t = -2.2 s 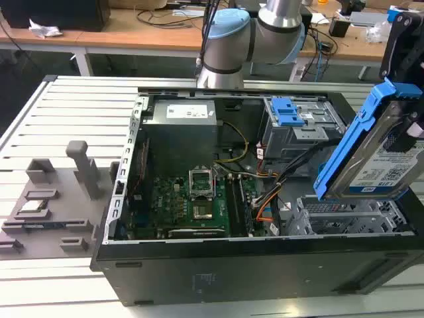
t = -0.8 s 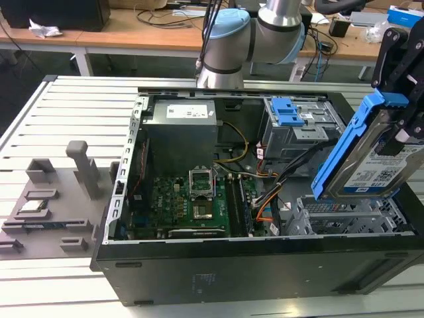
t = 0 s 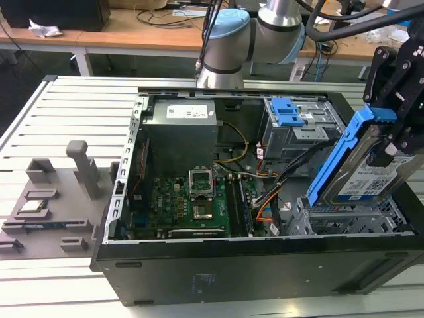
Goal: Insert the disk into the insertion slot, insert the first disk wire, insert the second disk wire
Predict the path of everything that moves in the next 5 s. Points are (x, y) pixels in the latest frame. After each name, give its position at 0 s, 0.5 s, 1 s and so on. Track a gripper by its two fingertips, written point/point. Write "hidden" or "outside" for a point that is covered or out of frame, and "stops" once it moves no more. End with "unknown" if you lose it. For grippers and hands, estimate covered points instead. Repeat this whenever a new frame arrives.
hard disk in blue caddy: (362, 161) (360, 164) (357, 167) (355, 170) (353, 173) (351, 176) (350, 178) (348, 180) (346, 182) (343, 189) (338, 199)
black two-finger gripper: (375, 165)/(372, 155) (372, 168)/(369, 158) (370, 171)/(366, 161) (367, 174)/(364, 164) (365, 177)/(361, 167) (363, 180)/(359, 170) (361, 182)/(357, 172) (359, 184)/(355, 174) (357, 186)/(354, 176) (356, 186)/(352, 175) (355, 184)/(350, 173)

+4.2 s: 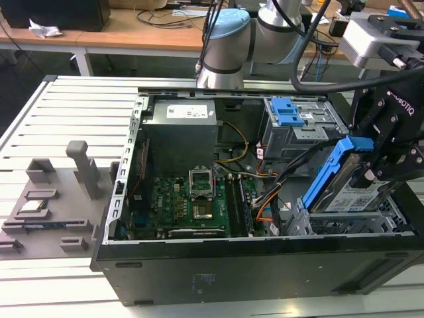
hard disk in blue caddy: (346, 183) (341, 193) (336, 203) (331, 213) (329, 217) stops
black two-finger gripper: (356, 187)/(353, 177) (356, 185)/(351, 174) (355, 183)/(350, 172) (354, 182)/(348, 169) (354, 181)/(347, 168) (353, 180)/(351, 172) (358, 177)/(356, 172) (358, 174)/(356, 170) (356, 173)/(354, 169) (356, 174)/(354, 170) (358, 177)/(351, 165)

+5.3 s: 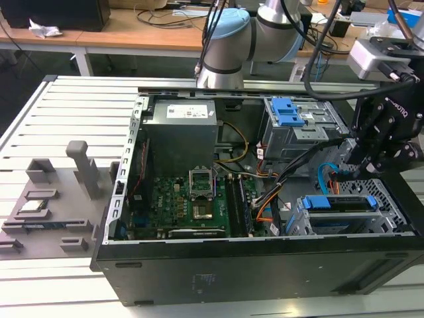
red and orange power cable with black plug: (340, 182) (340, 182) (340, 182) (340, 182) (340, 182) (343, 186) (345, 190) stops
black two-finger gripper: (359, 179)/(350, 163) (357, 180)/(348, 165) (355, 182)/(347, 167) (353, 183)/(345, 169) (350, 181)/(346, 173) (352, 189)/(350, 184) (355, 197)/(353, 192) (355, 199)/(353, 194) (354, 201)/(352, 196) (354, 201)/(352, 197) (358, 199)/(355, 192)

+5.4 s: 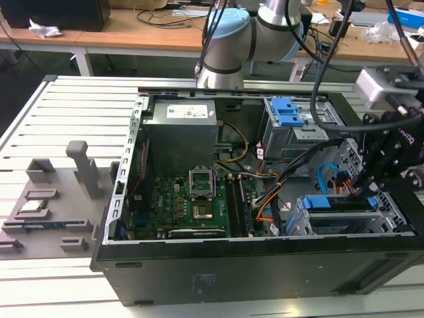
black two-finger gripper: (361, 197)/(357, 188) (368, 180)/(366, 176) (370, 177)/(368, 172) (372, 179)/(366, 169) (368, 181)/(360, 167) (353, 181)/(347, 168) (344, 182)/(340, 172) (340, 184)/(338, 178) (340, 188)/(338, 182) (341, 192)/(339, 186) (341, 196)/(339, 190)

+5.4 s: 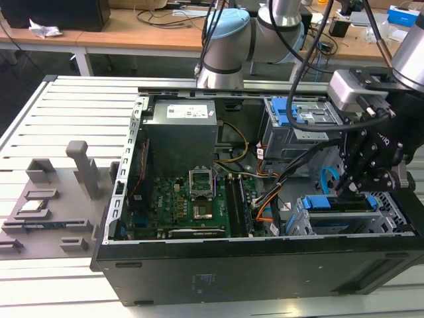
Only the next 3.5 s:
black two-finger gripper: (342, 199)/(340, 193) (342, 200)/(340, 194) (342, 201)/(340, 195) (341, 201)/(339, 196) (341, 202)/(339, 197) (345, 195)/(343, 189) (350, 183)/(348, 178) (353, 176)/(350, 171)

